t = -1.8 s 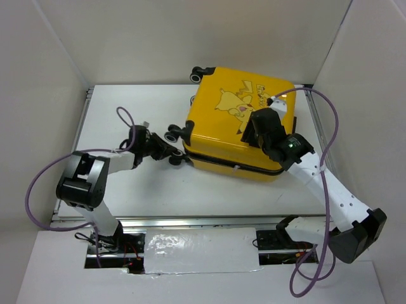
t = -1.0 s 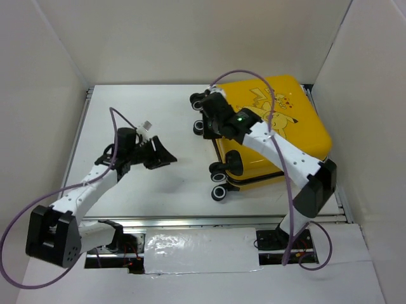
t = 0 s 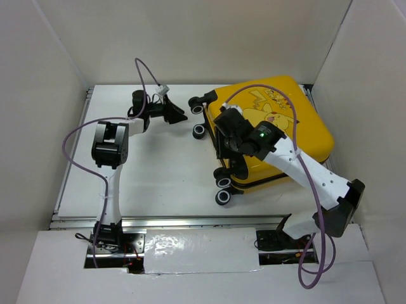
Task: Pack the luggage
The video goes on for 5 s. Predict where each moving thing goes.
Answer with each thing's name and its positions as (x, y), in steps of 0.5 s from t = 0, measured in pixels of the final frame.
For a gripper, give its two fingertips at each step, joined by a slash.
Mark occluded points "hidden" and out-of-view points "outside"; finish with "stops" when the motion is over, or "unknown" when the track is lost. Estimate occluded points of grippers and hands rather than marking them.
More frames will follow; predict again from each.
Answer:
robot's left gripper: (185, 112)/(188, 117) (196, 109)/(196, 117) (202, 111)/(200, 121) (206, 112)/(205, 118) (204, 116)/(204, 116) (200, 122)/(200, 122) (199, 123)/(199, 123) (199, 123)/(199, 123) (199, 123)/(199, 123) (197, 125)/(197, 125) (195, 126)/(195, 126)
robot's right gripper: (218, 154)/(226, 153) (226, 144)/(234, 144) (224, 146)/(233, 146) (224, 147)/(232, 147) (224, 147)/(232, 147) (225, 148)/(233, 148) (230, 166)/(250, 175) (220, 177)/(236, 192) (219, 174)/(228, 187) (222, 175)/(231, 187) (224, 169)/(235, 179)

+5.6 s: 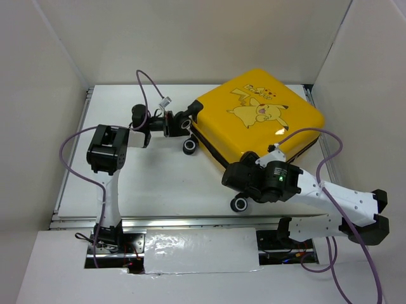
yellow Pikachu suitcase: (255, 128) (255, 128) (254, 128) (256, 128) (255, 128) (256, 130) (256, 130) (254, 129) (252, 123) (250, 120) (250, 119)
robot's left gripper: (190, 133)/(190, 133) (194, 140)/(194, 140) (195, 146)/(195, 146) (202, 152)/(202, 152) (235, 188)/(235, 188) (245, 196)/(245, 196) (217, 212)/(219, 215) (200, 154)/(205, 154) (193, 107)/(197, 105) (175, 111)/(178, 109) (193, 146)/(196, 144)
robot's right gripper: (231, 171)/(242, 180) (233, 173)/(245, 183) (236, 175)/(248, 184) (238, 176)/(249, 184) (233, 178)/(244, 186) (238, 182)/(249, 190) (236, 179)/(255, 189) (252, 169)/(270, 180) (229, 160)/(247, 165) (279, 119)/(288, 125) (322, 122)/(322, 122)

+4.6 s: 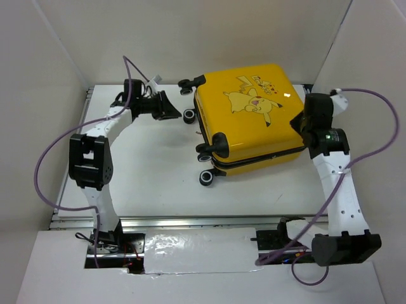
yellow Pikachu suitcase: (250, 119) (250, 119) (249, 119) (235, 119) (235, 119) (244, 118) stops
robot's left gripper: (179, 117)/(182, 115) (193, 145)/(196, 143) (195, 135)/(199, 134) (180, 131)/(185, 129) (185, 109)/(189, 108) (184, 111)/(189, 109) (160, 140)/(166, 138) (167, 145)/(173, 145) (158, 146)/(164, 145) (158, 146)/(164, 146) (163, 145)/(167, 147)
robot's right gripper: (295, 120)/(297, 122) (326, 123)/(326, 123) (316, 124)/(316, 124) (286, 115)/(286, 115) (274, 125)/(274, 126) (221, 159)/(222, 159) (224, 151)/(224, 151) (184, 141)/(195, 128) (177, 144)/(184, 127) (182, 148)/(186, 133) (183, 146)/(187, 134)

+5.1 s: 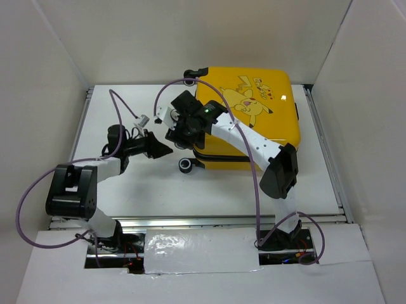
robot's left gripper: (168, 147)/(172, 149) (183, 145)/(185, 149) (189, 146)/(189, 150) (193, 145)/(192, 150) (192, 148)/(192, 149) (191, 151)/(191, 151) (194, 152)/(194, 153) (194, 151)/(194, 152) (192, 147)/(192, 147) (193, 154)/(193, 154) (195, 161)/(195, 161)

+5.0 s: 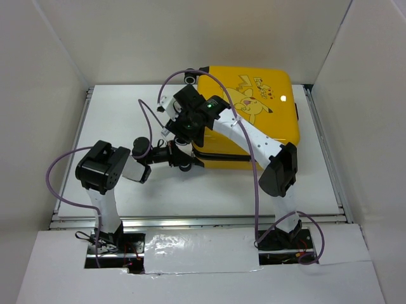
yellow Pikachu suitcase: (244, 118) (244, 117) (245, 117) (249, 118) (252, 119) (252, 119) (249, 119) (231, 122) (229, 119) (223, 120) (219, 120)
robot's left gripper: (195, 161)/(195, 161) (199, 164)/(199, 164) (206, 165)/(206, 165) (207, 160)/(207, 160) (214, 170)/(214, 170) (214, 170)/(214, 170) (212, 170)/(212, 170) (215, 176)/(215, 176) (225, 173)/(225, 173) (219, 175)/(219, 175) (223, 175)/(223, 175)
robot's right gripper: (182, 139)/(188, 129) (181, 138)/(188, 128) (181, 135)/(188, 125) (182, 132)/(197, 116) (224, 93)/(224, 93) (319, 125)/(319, 125) (308, 121)/(308, 121) (283, 116)/(283, 116) (283, 106)/(283, 106) (271, 106)/(271, 106) (269, 106)/(269, 106)

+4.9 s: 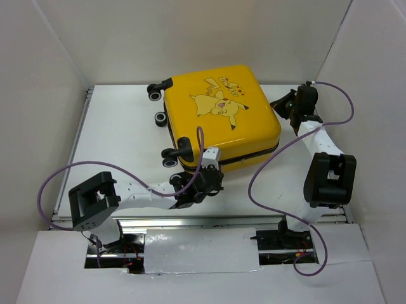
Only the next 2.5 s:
yellow Pikachu suitcase: (219, 120) (218, 120) (216, 121) (214, 121) (213, 122) (211, 123)
robot's left gripper: (222, 174)/(222, 174) (226, 176)/(226, 176) (233, 174)/(233, 174) (240, 174)/(240, 174) (233, 178)/(251, 186) (186, 164)/(205, 173)
robot's right gripper: (269, 106)/(269, 106) (269, 106)/(269, 106) (266, 105)/(266, 105) (264, 105)/(264, 105) (263, 107)/(274, 119) (278, 113)/(296, 127)

